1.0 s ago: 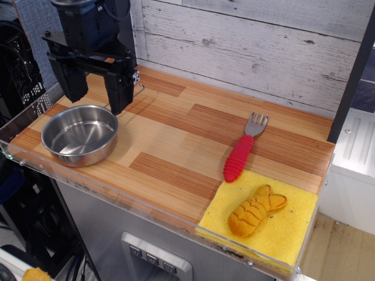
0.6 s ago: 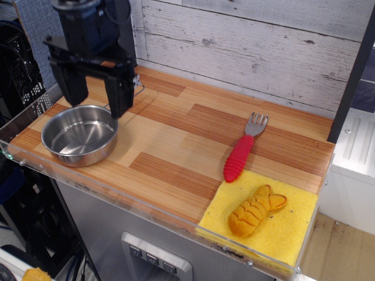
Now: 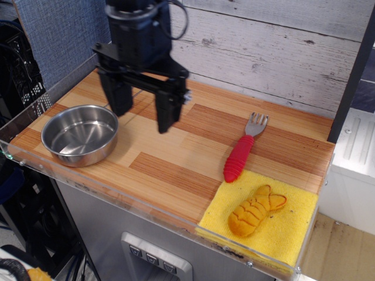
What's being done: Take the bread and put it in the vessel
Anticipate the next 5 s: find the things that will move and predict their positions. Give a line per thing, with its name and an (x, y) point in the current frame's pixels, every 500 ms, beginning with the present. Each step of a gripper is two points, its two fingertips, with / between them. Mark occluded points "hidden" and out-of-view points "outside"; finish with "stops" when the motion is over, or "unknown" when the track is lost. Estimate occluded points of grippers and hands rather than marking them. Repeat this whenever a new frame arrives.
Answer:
orange fish-shaped bread: (255, 211) (255, 211) (255, 211) (255, 211) (255, 211) (247, 206) (237, 198) (167, 146) (114, 131) (98, 114) (82, 102)
yellow cloth: (260, 220) (260, 220) (260, 220) (260, 220) (260, 220) (258, 217) (256, 212) (256, 215) stops
black robot gripper: (121, 113)/(165, 131) (173, 146)/(217, 169) (210, 168)/(253, 196) (228, 182)/(265, 209) (246, 198)/(277, 225) (238, 198)/(268, 220) (230, 191)/(249, 203) (158, 141)/(177, 149) (105, 128)/(124, 134) (91, 110)/(109, 117) (75, 100)/(92, 106)

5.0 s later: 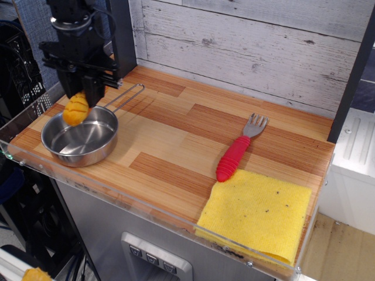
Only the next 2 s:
orange fish-shaped bread: (82, 102) (75, 107) (72, 116) (72, 134) (68, 135)
black robot gripper: (75, 100)/(92, 106) (68, 104)/(86, 109) (64, 109)/(86, 115) (63, 91)/(99, 102) (72, 64)/(112, 76)

